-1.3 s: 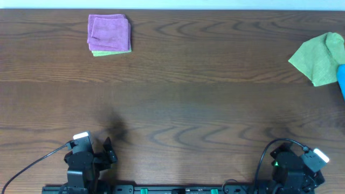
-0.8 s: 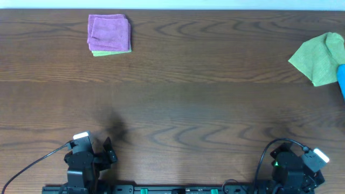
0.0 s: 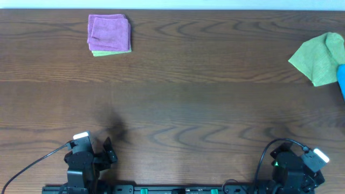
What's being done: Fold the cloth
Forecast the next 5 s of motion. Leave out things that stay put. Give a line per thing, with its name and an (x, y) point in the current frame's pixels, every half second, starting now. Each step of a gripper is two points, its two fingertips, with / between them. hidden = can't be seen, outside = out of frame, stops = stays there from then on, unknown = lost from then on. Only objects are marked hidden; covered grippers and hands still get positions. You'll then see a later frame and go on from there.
robot's right gripper: (292, 144)/(316, 167) (292, 144)/(316, 167) (297, 132)/(320, 156) (309, 117)/(329, 142) (278, 114)/(302, 129) (251, 126)/(276, 133) (258, 106)/(288, 111) (271, 98)/(301, 104) (298, 93)/(316, 113) (317, 78)/(324, 103) (322, 85)/(341, 102)

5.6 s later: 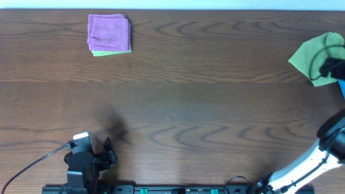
green cloth: (320, 58) (320, 58) (320, 58) (321, 59) (302, 58) (257, 59) (211, 57) (179, 49) (186, 76) (193, 103) (196, 111)
robot's right gripper: (319, 67)/(344, 72) (314, 63)/(340, 64) (312, 63)/(333, 65) (317, 66)/(320, 66) (308, 68)/(308, 68) (247, 48)/(247, 48) (207, 53)/(207, 53) (207, 32)/(207, 32) (191, 89)/(191, 89) (182, 101)/(192, 98) (185, 111)/(208, 108)

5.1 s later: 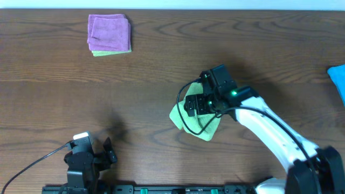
green cloth: (197, 112) (198, 110) (198, 110) (198, 110) (201, 108) (205, 98) (208, 84) (210, 79) stops
robot's right gripper: (185, 107)/(208, 105) (197, 108)/(221, 109) (212, 93)/(230, 105) (217, 93)/(230, 105) (222, 94)/(222, 94) (222, 56)/(222, 56) (208, 61)/(225, 69) (205, 93)/(223, 104) (221, 101)/(222, 102) (216, 98)/(231, 109) (224, 96)/(230, 102)

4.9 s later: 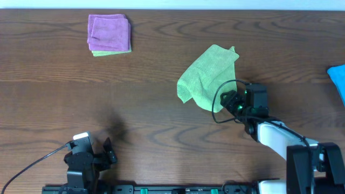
green cloth: (210, 79) (210, 78) (209, 74) (209, 72) (209, 72) (209, 72) (209, 72) (207, 67) stops
robot's right gripper: (223, 95)/(231, 103) (223, 104)/(223, 104) (234, 66)/(234, 66) (202, 77)/(223, 85) (215, 77)/(236, 88) (223, 62)/(241, 74) (225, 69)/(229, 72) (219, 45)/(220, 45) (193, 61)/(211, 65) (207, 48)/(228, 55) (209, 56)/(226, 69)

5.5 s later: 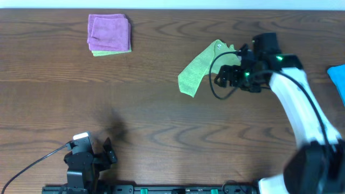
robot's left gripper: (82, 146)/(108, 140) (82, 146)/(108, 139) (111, 139)/(132, 138) (124, 123)/(139, 122) (172, 116)/(186, 106) (177, 109)/(189, 93) (179, 103)/(188, 89) (181, 96)/(190, 82) (183, 94)/(192, 81) (190, 85)/(193, 80) (194, 85)/(194, 85)
robot's right gripper: (217, 81)/(240, 85) (220, 83)/(244, 84) (219, 87)/(243, 89) (220, 77)/(244, 80) (254, 52)/(279, 60) (272, 37)/(297, 45) (268, 34)/(292, 40) (268, 32)/(292, 38) stops

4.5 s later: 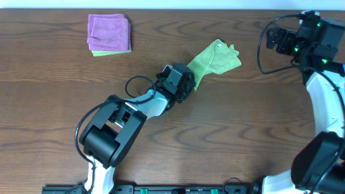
robot's left gripper: (190, 85)/(193, 80) (194, 85)/(194, 85) (188, 83)/(188, 82) (194, 87)/(194, 86) (190, 84)/(190, 83) (190, 85)/(191, 85) (189, 86)/(189, 85) (190, 83)/(190, 83) (186, 81)/(186, 80) stops
robot's right gripper: (268, 30)/(292, 36) (268, 30)/(292, 36) (241, 34)/(255, 41) (221, 29)/(231, 39) (219, 46)/(233, 53) (226, 52)/(246, 43) (225, 46)/(240, 35) (225, 47)/(239, 38) (226, 55)/(243, 50) (232, 40)/(247, 50) (219, 40)/(226, 57)

